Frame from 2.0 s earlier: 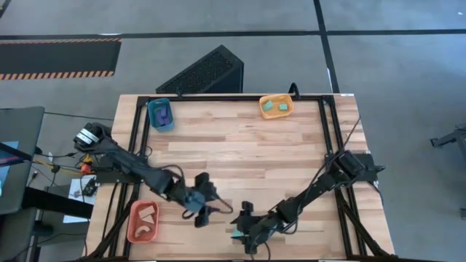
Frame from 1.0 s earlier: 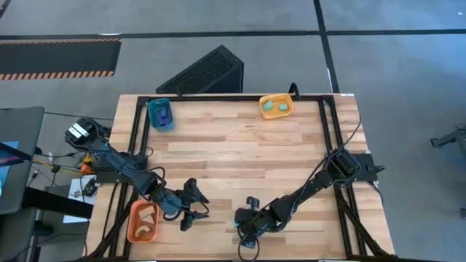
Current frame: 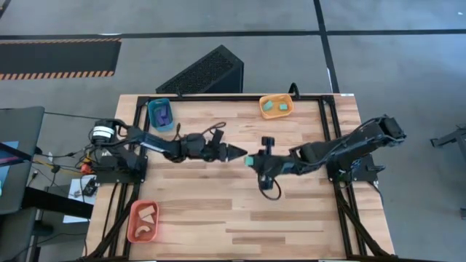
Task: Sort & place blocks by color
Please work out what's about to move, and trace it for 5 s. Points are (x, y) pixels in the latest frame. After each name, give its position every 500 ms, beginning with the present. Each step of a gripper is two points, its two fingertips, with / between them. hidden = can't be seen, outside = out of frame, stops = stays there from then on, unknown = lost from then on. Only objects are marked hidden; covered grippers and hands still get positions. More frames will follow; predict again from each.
teal block: (249, 161) (248, 135) (249, 117) (251, 105) (253, 102) (255, 97) (254, 95) (251, 93) (250, 92) (265, 98) (272, 104)
robot's left gripper: (246, 153)/(248, 154) (248, 136)/(251, 136) (250, 108)/(250, 108) (255, 99)/(255, 99) (253, 92)/(254, 92) (254, 98)/(255, 98) (257, 100)/(258, 100) (257, 98)/(258, 98) (248, 95)/(250, 95) (267, 99)/(269, 100) (269, 100)/(274, 101)
robot's right gripper: (249, 166)/(249, 159) (249, 140)/(250, 133) (247, 117)/(248, 111) (250, 110)/(252, 104) (253, 106)/(256, 100) (254, 101)/(256, 94) (252, 103)/(254, 96) (252, 104)/(255, 97) (260, 104)/(268, 97) (271, 99)/(280, 93) (277, 103)/(287, 99)

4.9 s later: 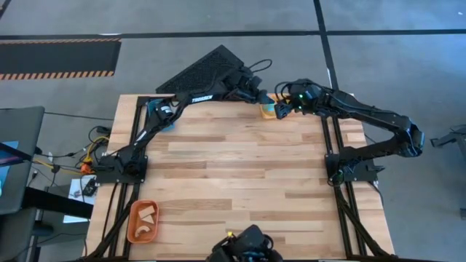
robot's left gripper: (270, 102)/(274, 102) (270, 79)/(273, 83) (248, 85)/(249, 86) (222, 121)/(222, 121) (193, 121)/(193, 121) (187, 131)/(187, 131) (183, 137)/(183, 137) (181, 140)/(181, 140) (183, 142)/(183, 142) (184, 150)/(184, 150) (181, 154)/(181, 154)
robot's right gripper: (277, 102)/(286, 97) (275, 103)/(284, 98) (277, 119)/(278, 117) (270, 138)/(270, 137) (280, 125)/(280, 124) (290, 136)/(290, 136) (291, 140)/(291, 140) (293, 143)/(293, 143) (293, 152)/(293, 152) (293, 155)/(293, 154) (293, 155)/(293, 155)

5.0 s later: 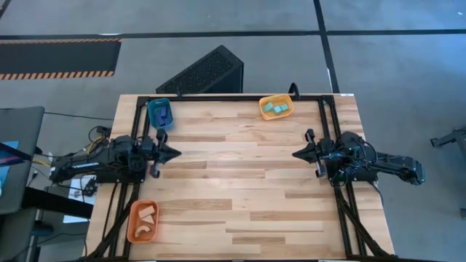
robot's left gripper: (181, 154)/(181, 154) (180, 148)/(180, 148) (180, 141)/(180, 141) (175, 131)/(175, 131) (176, 132)/(176, 132) (180, 138)/(180, 138) stops

